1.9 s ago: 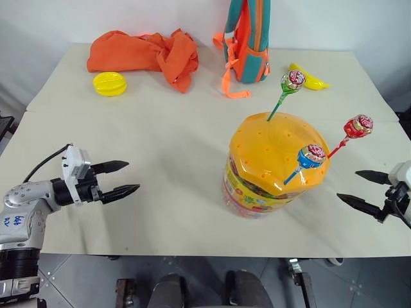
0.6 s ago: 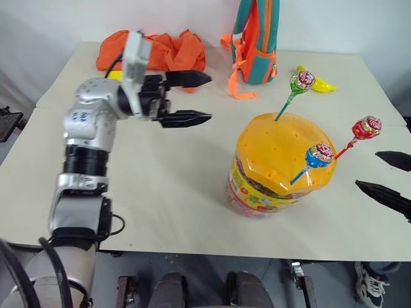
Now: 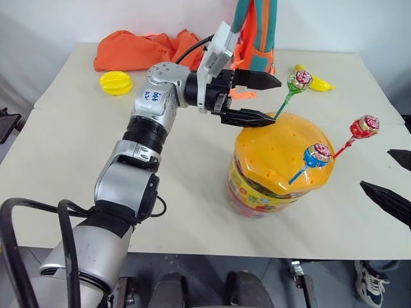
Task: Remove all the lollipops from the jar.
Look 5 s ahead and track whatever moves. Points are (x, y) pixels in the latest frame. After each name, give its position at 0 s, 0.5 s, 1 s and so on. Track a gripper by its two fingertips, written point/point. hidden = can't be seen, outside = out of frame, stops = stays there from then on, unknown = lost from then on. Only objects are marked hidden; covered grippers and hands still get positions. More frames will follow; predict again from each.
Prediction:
green lollipop: (294, 89) (298, 89) (306, 44) (227, 58) (127, 135) (101, 168) (102, 168) hidden (109, 164) (111, 164) hidden
blue lollipop: (312, 160) (316, 161) (299, 152) (290, 148) (293, 147) (294, 147) (295, 147) (299, 146) (303, 147) (303, 148) (311, 81)
candy jar with orange lid: (278, 164) (281, 165) (278, 160) (274, 158) (275, 158) (276, 158) (276, 158) (279, 158) (283, 159) stops
left gripper: (282, 84)/(276, 121) (292, 92)/(288, 110) (299, 55)/(300, 64) (223, 69)/(225, 72) (127, 139)/(128, 142) (110, 166)/(112, 169) (173, 90)/(184, 116) (259, 117)/(241, 164) (299, 138)/(278, 185) (304, 157)/(295, 175) (314, 95)/(314, 101)
right gripper: (387, 151)/(360, 182) (402, 156)/(370, 185) (404, 156)/(371, 186) (383, 158)/(360, 195) (357, 153)/(344, 191) (345, 143)/(334, 180) (354, 144)/(343, 182) (356, 157)/(343, 195) (364, 158)/(348, 197) (372, 160)/(352, 198) (374, 164)/(355, 204)

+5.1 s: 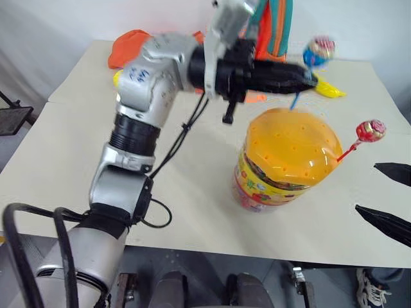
blue lollipop: (313, 64) (178, 86) (146, 168) (150, 160) (150, 146) (151, 131) (149, 119) stops
red lollipop: (365, 137) (363, 136) (367, 137) (367, 137) (366, 136) (365, 136) (367, 137) (366, 135) (384, 133) (403, 140) (379, 169)
left gripper: (316, 78)/(317, 83) (179, 92)/(180, 95) (146, 166)/(147, 169) (148, 148)/(153, 154) (153, 112)/(161, 136) (169, 87)/(167, 124) (175, 98)/(169, 135) (177, 101)/(171, 139) (178, 103)/(171, 141) (177, 105)/(171, 142) (174, 108)/(167, 147)
right gripper: (374, 166)/(355, 206) (371, 162)/(353, 201) (363, 156)/(348, 193) (371, 155)/(356, 194) (384, 150)/(363, 185) (395, 141)/(368, 172) (375, 125)/(345, 155) (347, 131)/(337, 142) outside outside (371, 169)/(374, 178)

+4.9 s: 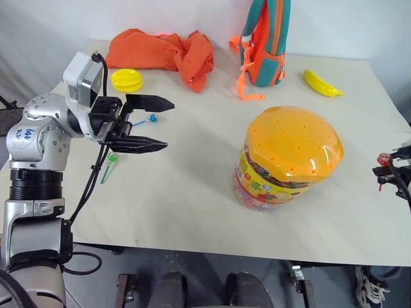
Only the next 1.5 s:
red lollipop: (383, 168) (363, 172) (363, 150) (356, 147)
left gripper: (175, 107)/(168, 145) (171, 116)/(164, 153) (174, 115)/(168, 153) (158, 137)/(164, 161)
right gripper: (372, 169)/(377, 179) (367, 169)/(364, 173) (374, 162)/(345, 173) (334, 165)/(317, 191)

